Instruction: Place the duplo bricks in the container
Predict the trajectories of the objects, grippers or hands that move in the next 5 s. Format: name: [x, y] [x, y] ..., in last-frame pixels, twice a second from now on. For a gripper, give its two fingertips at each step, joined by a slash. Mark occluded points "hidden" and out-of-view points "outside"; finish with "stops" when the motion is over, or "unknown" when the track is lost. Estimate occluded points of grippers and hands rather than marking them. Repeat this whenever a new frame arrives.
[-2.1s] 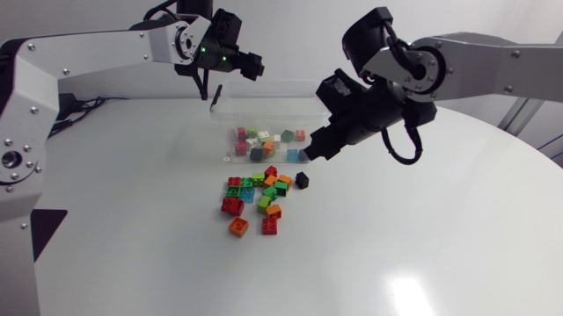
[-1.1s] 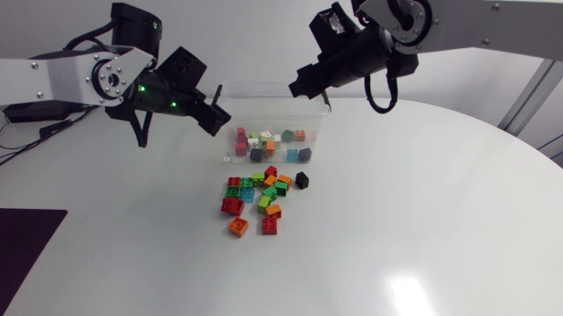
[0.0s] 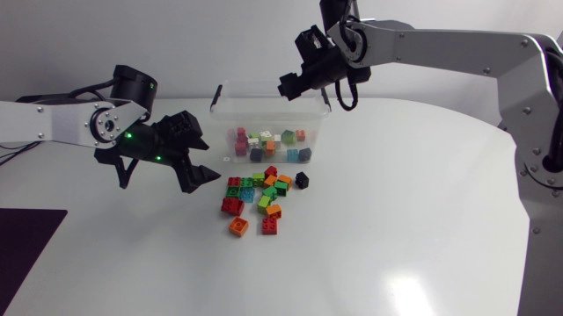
red duplo brick: [230, 205] [230, 205] [230, 205] [230, 205] [230, 205] [231, 200] [230, 185] [217, 172] [212, 148] [217, 116] [225, 109]
red duplo brick: [269, 226] [269, 226] [269, 226] [269, 226] [269, 226] [269, 226] [269, 226] [269, 226] [269, 226] [269, 222] [273, 190]
lime green duplo brick: [289, 139] [281, 149] [281, 149] [281, 149] [281, 149] [281, 149] [281, 149] hidden hidden hidden hidden
robot's left gripper: [209, 152]/[220, 182] [215, 183]/[215, 218] [227, 193]/[225, 229] [230, 197]/[227, 228] [232, 195]/[230, 218] [233, 200]/[232, 213] [230, 184]/[230, 198] [219, 171]/[219, 185] [212, 159]/[214, 173] [215, 107]/[220, 118] [225, 91]/[232, 99]
robot's right gripper: [279, 98]/[300, 89] [296, 101]/[323, 88] [313, 159]/[339, 142] [304, 202]/[326, 180] [295, 220]/[311, 192] [285, 234]/[296, 203] [280, 242]/[285, 211] [279, 252]/[282, 221] [273, 247]/[275, 221] [275, 241]/[276, 229] [274, 212]/[277, 199]

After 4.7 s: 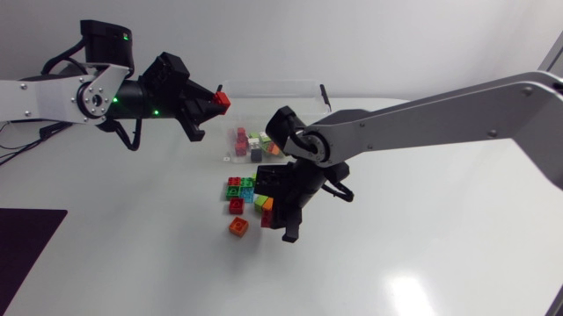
red duplo brick: [221, 101] [228, 115] [234, 129] [238, 137] stops
red duplo brick: [268, 219] [276, 172] [283, 125] [286, 92] [282, 82] [283, 92] [289, 116] [294, 136] stops
orange duplo brick: [238, 226] [238, 226] [238, 226] [238, 226] [238, 226] [238, 227] [238, 228] [238, 228] [237, 226] [238, 203] [243, 162]
robot's left gripper: [220, 102]/[226, 112] [231, 86]/[238, 93] [225, 78]/[247, 94] [212, 123]/[233, 145] [219, 171]/[234, 200] [222, 188]/[236, 218] [227, 209]/[244, 234] [228, 219]/[247, 236] [232, 229]/[240, 237] [232, 207]/[241, 214] [236, 163]/[245, 170]
robot's right gripper: [274, 233]/[275, 220] [283, 199]/[286, 187] [285, 147]/[291, 137] [285, 102]/[293, 94] [279, 96]/[287, 89] [280, 88]/[294, 78] [283, 92]/[307, 76] [300, 121]/[326, 101] [306, 165]/[331, 145] [297, 186]/[319, 170] [296, 185]/[314, 173]

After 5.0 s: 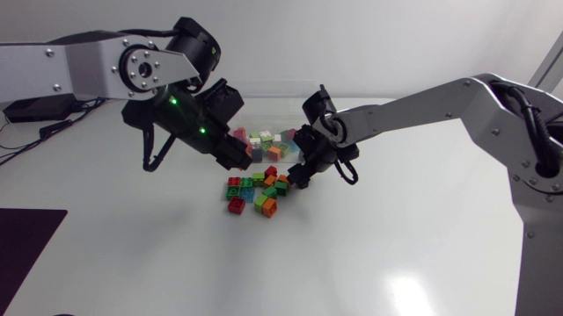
orange duplo brick: [243, 162] [247, 113] [244, 97] [241, 80] [246, 98] [255, 138] [257, 147] stops
black duplo brick: [302, 180] [304, 180] [309, 164] [315, 148] [311, 124] [300, 95] [285, 87] [278, 84] [280, 98] [288, 140] [288, 140]
robot's left gripper: [236, 163]/[245, 170] [240, 118]/[250, 124] [244, 83]/[254, 88] [239, 82]/[248, 87] [228, 82]/[248, 92] [214, 100]/[238, 117] [208, 135]/[228, 157] [206, 167]/[223, 190] [221, 190]/[239, 211] [217, 198]/[241, 215] [222, 200]/[244, 212]
robot's right gripper: [296, 185]/[314, 173] [299, 188]/[311, 180] [308, 185]/[316, 180] [318, 152]/[326, 147] [316, 131]/[326, 126] [303, 96]/[313, 91] [287, 91]/[296, 86] [281, 90]/[290, 85] [281, 85]/[293, 80] [279, 94]/[306, 82] [296, 129]/[326, 113]

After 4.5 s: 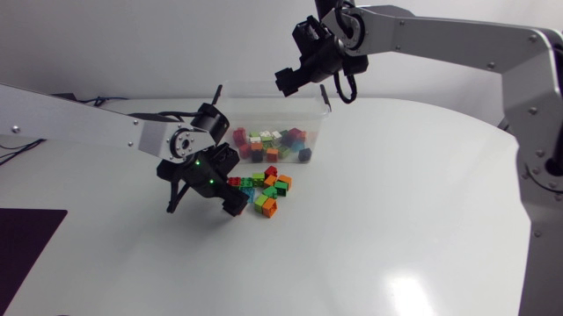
red duplo brick: [236, 205] [233, 205] [229, 204] [226, 204] [219, 193] [213, 169] [215, 162] [217, 154] [220, 145] [228, 120] [238, 90]
orange duplo brick: [269, 207] [269, 207] [269, 207] [269, 207] [269, 207] hidden [270, 209] [272, 210] [280, 210] [289, 183] [293, 143]
robot's left gripper: [217, 198]/[241, 215] [222, 200]/[244, 212] [229, 202]/[240, 208] [223, 200]/[233, 205] [215, 190]/[224, 195] [210, 161]/[220, 167] [211, 157]/[220, 163] [213, 148]/[222, 154] [214, 141]/[223, 147] [226, 109]/[236, 114] [233, 86]/[245, 91]
robot's right gripper: [279, 94]/[306, 82] [296, 129]/[326, 113] [300, 179]/[327, 157] [290, 206]/[311, 179] [272, 221]/[288, 194] [265, 220]/[281, 196] [262, 219]/[276, 197] [263, 218]/[272, 203] [275, 222]/[281, 212] [283, 191]/[289, 181] [285, 148]/[293, 141]

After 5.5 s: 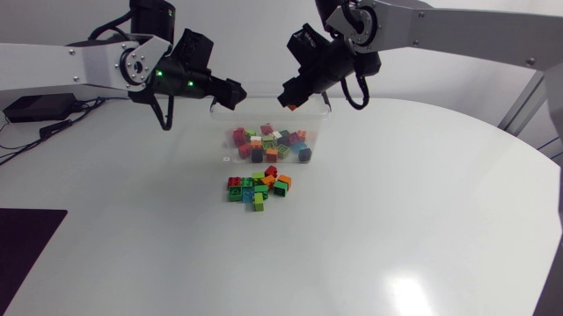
orange duplo brick: [291, 103] [297, 92] [293, 149] [293, 151] [293, 151] [293, 151] [293, 151] [293, 151] [293, 151] [293, 151] hidden
red duplo brick: [234, 183] [234, 183] [234, 183] [234, 183] [234, 183] [234, 183] [234, 184] [230, 187] [230, 174] [236, 146] [239, 111]
green duplo brick: [235, 194] [235, 194] [235, 194] [235, 194] [235, 194] [235, 194] [235, 194] [230, 196] [230, 185] [237, 158] [245, 121]
robot's left gripper: [221, 88]/[248, 100] [208, 112]/[235, 136] [218, 157]/[236, 187] [221, 187]/[229, 217] [227, 181]/[230, 209] [232, 178]/[232, 206] [239, 181]/[237, 206] [236, 191]/[233, 211] [233, 171]/[229, 196] [241, 153]/[240, 180] [247, 108]/[252, 134]
robot's right gripper: [283, 107]/[292, 101] [289, 96]/[298, 92] [280, 95]/[300, 85] [289, 109]/[314, 94] [302, 157]/[325, 138] [309, 162]/[332, 142] [313, 169]/[335, 149] [308, 179]/[329, 158] [291, 196]/[308, 176] [281, 202]/[295, 180] [277, 202]/[289, 181]

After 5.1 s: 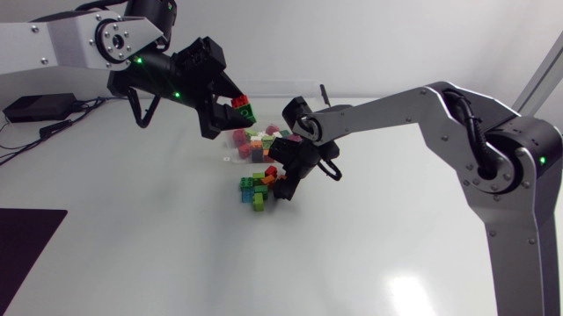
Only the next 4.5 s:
red duplo brick: [240, 104] [250, 113] [259, 122] [267, 130] stops
green duplo brick: [246, 114] [250, 125] [254, 137] [257, 146] stops
green duplo brick: hidden hidden hidden hidden hidden hidden [289, 95] [286, 122] [285, 136] [285, 136]
orange duplo brick: [282, 181] hidden hidden hidden hidden hidden [299, 91] [297, 118] [296, 132] [296, 132]
robot's left gripper: [245, 103]/[252, 129] [250, 93]/[260, 114] [245, 86]/[260, 106] [229, 77]/[252, 100] [214, 109]/[234, 138] [226, 158]/[238, 188] [232, 179]/[238, 209] [238, 177]/[240, 205] [244, 182]/[242, 208] [251, 185]/[249, 210]
robot's right gripper: [276, 203]/[288, 183] [279, 201]/[286, 189] [294, 172]/[303, 158] [294, 146]/[305, 132] [286, 96]/[300, 85] [289, 84]/[303, 76] [283, 81]/[299, 73] [277, 98]/[302, 84] [293, 117]/[320, 99] [301, 163]/[327, 141]

